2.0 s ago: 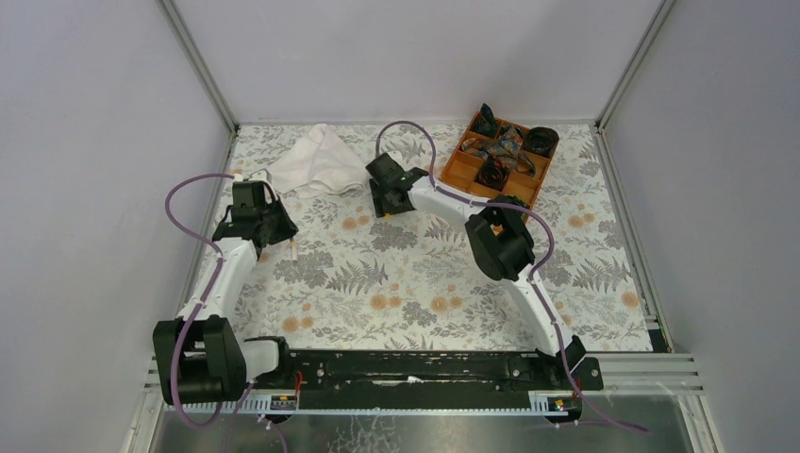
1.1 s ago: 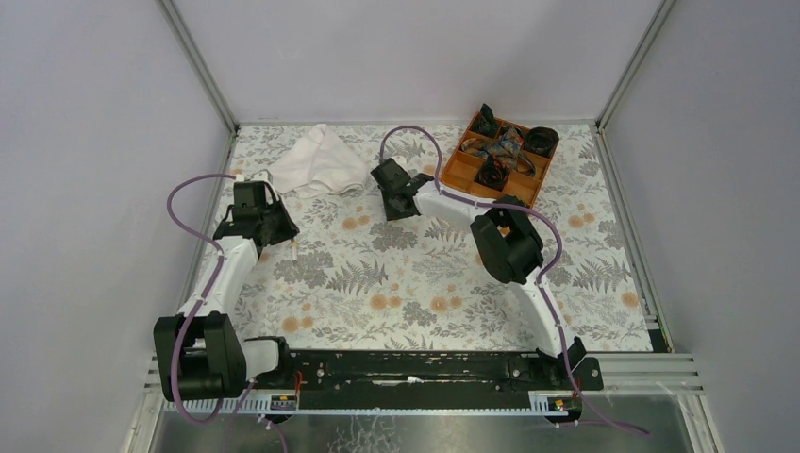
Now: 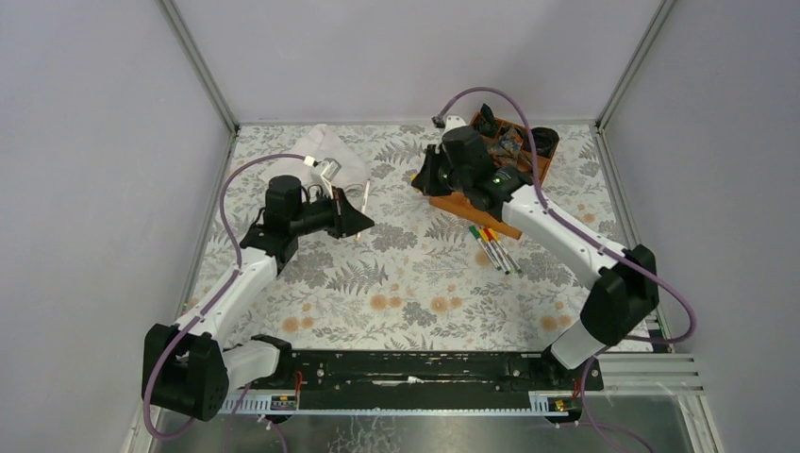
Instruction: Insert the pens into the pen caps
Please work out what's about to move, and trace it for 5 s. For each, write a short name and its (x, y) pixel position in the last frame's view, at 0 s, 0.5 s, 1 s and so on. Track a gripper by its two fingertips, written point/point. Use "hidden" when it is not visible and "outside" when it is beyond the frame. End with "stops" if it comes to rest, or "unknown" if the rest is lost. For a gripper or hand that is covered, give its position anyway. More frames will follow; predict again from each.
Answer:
white pen with yellow tip: (364, 209) (374, 216) (374, 215) (373, 214) (371, 215) (369, 220) (365, 220) (362, 218) (361, 218) (362, 223) (362, 235)
yellow pen cap: (414, 179) (394, 166) (384, 167) (379, 171) (376, 176) (374, 188) (370, 192) (366, 189) (365, 190) (366, 196) (368, 209)
robot's left gripper: (373, 220)/(374, 220) (385, 228)/(386, 229) (384, 227)/(385, 228) (383, 225)/(384, 226) (381, 227)/(382, 227) (380, 233)/(381, 233) (376, 232)/(377, 233) (374, 225)/(375, 225) (373, 224)/(374, 224) (373, 224)/(374, 225) (373, 241)/(374, 241)
robot's right gripper: (416, 182)/(416, 182) (396, 171)/(396, 171) (383, 169)/(383, 169) (381, 172)/(381, 172) (378, 179)/(378, 179) (377, 189)/(377, 189) (372, 198)/(372, 198) (372, 195)/(391, 191) (362, 182)/(373, 181) (364, 186)/(364, 186) (368, 207)/(368, 207)

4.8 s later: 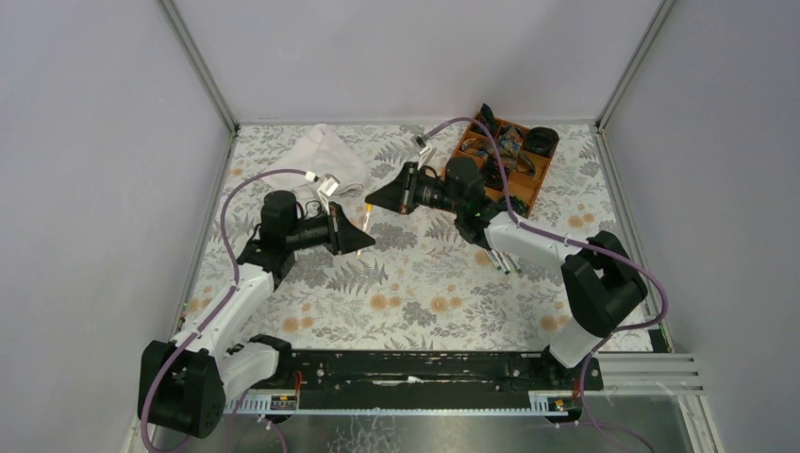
white pen with yellow tip: (362, 231) (362, 243) (361, 247) (361, 250) (346, 224) (315, 208) hidden hidden hidden (280, 226) (280, 226)
yellow pen cap: (368, 205) (370, 216) (370, 220) (368, 223) (352, 196) (316, 182) hidden hidden hidden hidden hidden
robot's left gripper: (373, 236)/(374, 236) (373, 246)/(374, 247) (373, 250)/(374, 251) (374, 255)/(374, 255) (369, 251)/(369, 252) (321, 215)/(323, 215) (281, 222)/(283, 222) (278, 238)/(281, 238) (270, 228)/(289, 228) (261, 224)/(294, 219) (231, 212)/(263, 193)
robot's right gripper: (367, 200)/(367, 200) (369, 214)/(369, 214) (370, 218)/(370, 218) (369, 223)/(369, 223) (370, 221)/(371, 221) (414, 219)/(441, 210) (483, 194)/(516, 196) (517, 211)/(554, 221) (521, 216)/(557, 229) (527, 215)/(564, 226) (520, 218)/(558, 221)

